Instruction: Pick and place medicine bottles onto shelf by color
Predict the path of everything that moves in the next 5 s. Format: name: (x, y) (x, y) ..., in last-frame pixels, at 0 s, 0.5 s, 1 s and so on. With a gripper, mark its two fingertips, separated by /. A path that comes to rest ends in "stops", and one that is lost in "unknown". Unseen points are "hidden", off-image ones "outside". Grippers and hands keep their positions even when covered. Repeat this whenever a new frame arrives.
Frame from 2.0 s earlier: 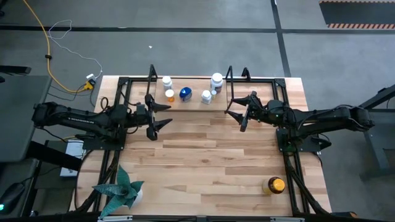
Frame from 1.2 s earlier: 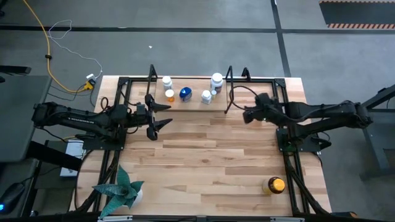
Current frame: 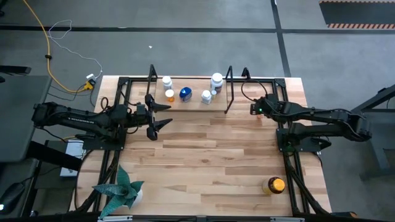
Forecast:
robot's right gripper: (258, 107)/(266, 107) (257, 107)/(262, 107) (257, 108)/(262, 107) (257, 108)/(262, 107) (258, 108)/(262, 107) (258, 107)/(262, 107) (255, 98)/(260, 98) (237, 95)/(240, 93) (210, 111)/(213, 107) (208, 102)/(212, 99) (206, 99)/(210, 96)

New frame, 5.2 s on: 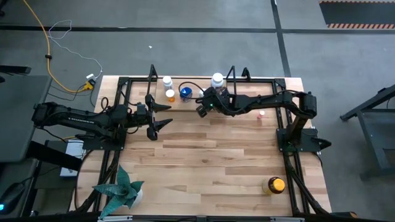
robot's right gripper: (203, 100)/(206, 97) (202, 103)/(205, 100) (198, 104)/(201, 101) (198, 103)/(201, 100) (200, 103)/(203, 99) (199, 102)/(204, 95) (203, 102)/(207, 93) (217, 114)/(222, 105) (246, 97)/(255, 93) (260, 104)/(270, 102) (259, 109)/(268, 106)

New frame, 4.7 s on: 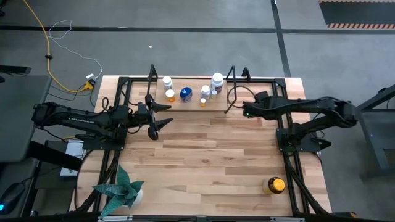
robot's right gripper: (258, 107)/(268, 105) (260, 110)/(269, 107) (261, 112)/(270, 110) (261, 117)/(270, 116) (260, 119)/(269, 118) (261, 118)/(267, 117) (262, 117)/(266, 116) (247, 124)/(250, 122) (219, 127)/(222, 123) (208, 106)/(211, 103) (210, 102)/(213, 100)

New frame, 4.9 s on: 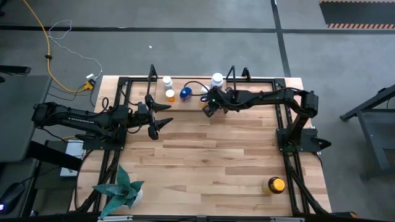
robot's right gripper: (210, 103)/(213, 100) (210, 103)/(213, 100) (208, 103)/(212, 99) (207, 103)/(214, 96) (203, 101)/(210, 94) (195, 112)/(197, 102) (222, 138)/(223, 127) (259, 163)/(266, 155) (274, 176)/(283, 170) (273, 178)/(280, 169) (263, 172)/(271, 165)

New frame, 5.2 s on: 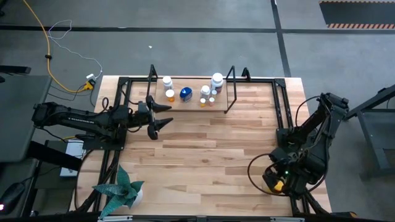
amber bottle with yellow cap: (273, 186) (273, 186) (273, 186) (273, 186) (273, 186) (261, 190) (230, 181) (197, 139) hidden hidden hidden
robot's right gripper: (265, 174)/(273, 167) (270, 179)/(283, 171) (272, 183)/(286, 177) (272, 187)/(285, 180) (274, 186)/(285, 180) (269, 189)/(275, 183) (238, 180)/(241, 173) (208, 141)/(209, 133) (199, 110)/(202, 102) (197, 103)/(200, 95) (196, 102)/(200, 94)

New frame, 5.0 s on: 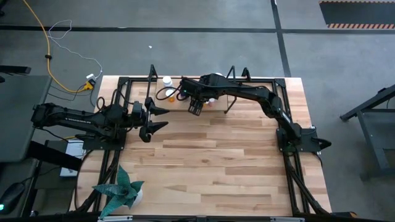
robot's left gripper: (169, 111)/(168, 122) (169, 111)/(168, 122) (169, 111)/(168, 122) (169, 111)/(168, 122) (169, 111)/(168, 122) (169, 111)/(168, 122) (169, 111)/(169, 122) (170, 113)/(169, 124) (169, 110)/(169, 122) (160, 111)/(160, 121) (154, 113)/(154, 113)
robot's right gripper: (196, 102)/(200, 94) (193, 101)/(197, 93) (192, 100)/(196, 92) (192, 99)/(196, 91) (192, 98)/(197, 91) (192, 98)/(197, 89) (203, 97)/(207, 87) (213, 112)/(216, 101) (226, 119)/(229, 108) (228, 122)/(230, 112) (227, 122)/(230, 112)

